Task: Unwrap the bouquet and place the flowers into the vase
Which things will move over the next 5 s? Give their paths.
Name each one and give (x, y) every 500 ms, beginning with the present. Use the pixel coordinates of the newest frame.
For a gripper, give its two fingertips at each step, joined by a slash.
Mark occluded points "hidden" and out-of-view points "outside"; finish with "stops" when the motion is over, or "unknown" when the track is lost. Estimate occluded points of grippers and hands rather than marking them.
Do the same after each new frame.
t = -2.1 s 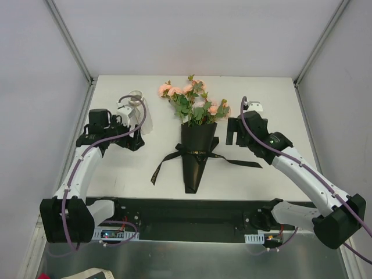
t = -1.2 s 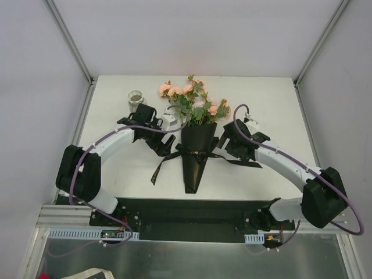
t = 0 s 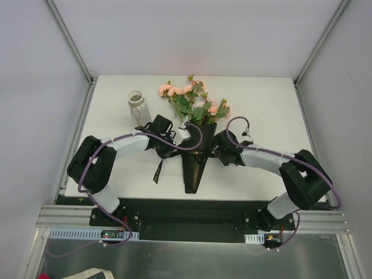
black ribbon with gold lettering: (198, 157) (198, 157) (199, 157) (206, 160) stops
black wrapping paper: (196, 152) (196, 152) (196, 152) (196, 152) (196, 152) (197, 152) (196, 149) (194, 145) (204, 151) (214, 159) (215, 159)
robot's left gripper: (169, 155)/(170, 155) (151, 143)/(151, 143) (108, 152)/(108, 152) (96, 150)/(116, 156) (104, 153)/(123, 158) (105, 153)/(124, 157) stops
robot's right gripper: (217, 153)/(221, 158) (238, 143)/(238, 143) (283, 146)/(285, 148) (222, 150)/(244, 146) (183, 182)/(192, 164) (186, 185)/(194, 167) (191, 179)/(198, 163) (191, 166)/(209, 157) (186, 164)/(208, 161) (210, 140)/(232, 140) (220, 157)/(237, 162)

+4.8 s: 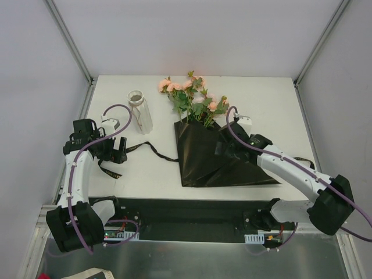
black wrapping paper: (215, 159) (215, 159) (214, 159) (205, 158) (197, 159) stops
robot's left gripper: (107, 153)/(126, 158) (107, 152)/(125, 158) (106, 152)/(125, 158) (103, 145)/(123, 150) (96, 134)/(117, 140) (138, 133)/(152, 145) (164, 131)/(175, 140) (172, 133)/(179, 139) (172, 136)/(177, 142) (176, 138)/(176, 139) (175, 153)/(175, 153)
robot's right gripper: (220, 150)/(241, 154) (218, 160)/(228, 163) (213, 150)/(213, 150) (159, 157)/(159, 157) (135, 181)/(147, 171) (193, 133)/(207, 130) (226, 141)/(238, 141) (228, 140)/(238, 141) (227, 139)/(236, 139) (227, 138)/(233, 138) (230, 119)/(236, 119)

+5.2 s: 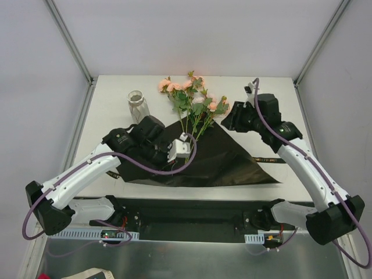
black wrapping paper: (195, 159) (195, 174) (194, 183) (194, 188) stops
peach flower stem with yellow bud: (208, 127) (208, 127) (208, 127) (208, 127) (208, 123) (208, 118) (204, 103) (162, 48) (146, 38) (147, 39) (150, 38)
robot's left gripper: (172, 174)/(172, 174) (161, 190)/(156, 208) (155, 162)/(155, 186) (123, 147)/(137, 160) (109, 143)/(122, 148) (108, 145)/(122, 149) (107, 145)/(121, 149) (104, 146)/(118, 148) (105, 147)/(118, 149) (106, 150)/(120, 152) (106, 150)/(120, 153)
robot's right gripper: (222, 123)/(228, 123) (203, 169)/(208, 167) (199, 164)/(209, 161) (193, 132)/(202, 134) (198, 132)/(205, 134) (201, 134)/(202, 134) (201, 116)/(202, 116) (152, 40)/(154, 40) (136, 53)/(137, 52) (140, 48)/(141, 48) (142, 45)/(143, 45)

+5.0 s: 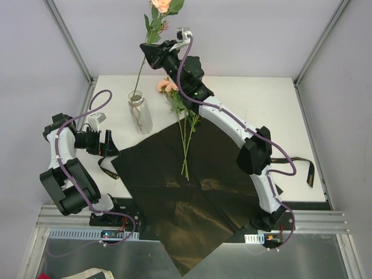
peach flower stem with yellow bud: (151, 38) (150, 40) (147, 43) (136, 56) (125, 70) stops
pale pink flower stem: (195, 121) (195, 121) (195, 121) (195, 121) (195, 121) (195, 121) (195, 121) (195, 121) (195, 121) (195, 113) (187, 86)
robot's right gripper: (142, 44)/(143, 44) (149, 39)/(150, 39) (135, 56)/(136, 56) (123, 85)/(134, 77) (144, 103)/(159, 93) (183, 116)/(196, 114) (189, 125)/(202, 124) (190, 123)/(196, 123) (189, 123)/(196, 123) (196, 125)/(196, 125) (188, 90)/(189, 90)

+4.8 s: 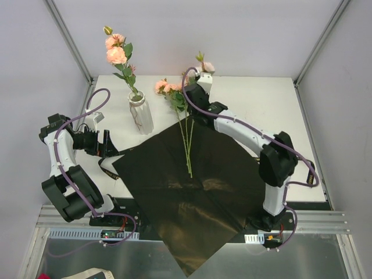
pale pink flower stem: (196, 100) (169, 57) (146, 31) (136, 46) (127, 61) (118, 80) stops
robot's left gripper: (105, 149)/(119, 153) (104, 147)/(118, 150) (98, 144)/(111, 145) (99, 146)/(111, 147) stops
robot's right gripper: (195, 103)/(195, 103) (166, 73)/(167, 73) (139, 37)/(139, 37) (133, 45)/(134, 45) (129, 56)/(129, 56) (118, 93)/(128, 85) (152, 100)/(169, 91) (181, 120)/(194, 117) (186, 123)/(195, 121) (188, 123)/(190, 123) (191, 122)/(191, 122)

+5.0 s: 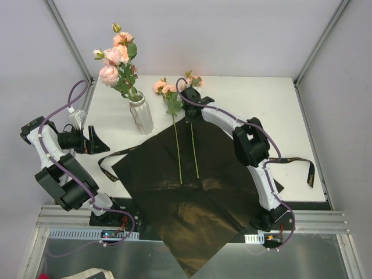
long peach flower stem: (191, 113) (176, 32) (140, 18) (140, 16) (140, 16) (134, 37) (135, 51) (138, 52) (138, 51) (135, 52) (127, 52)
robot's right gripper: (192, 120)/(192, 120) (174, 48)/(174, 48) (137, 36)/(137, 36) (138, 30)/(138, 30) (138, 32)/(138, 32) (136, 56)/(136, 56) (138, 92)/(145, 88) (145, 76)/(154, 72) (146, 66)/(151, 64) (141, 77)/(145, 75) (162, 91)/(174, 89)

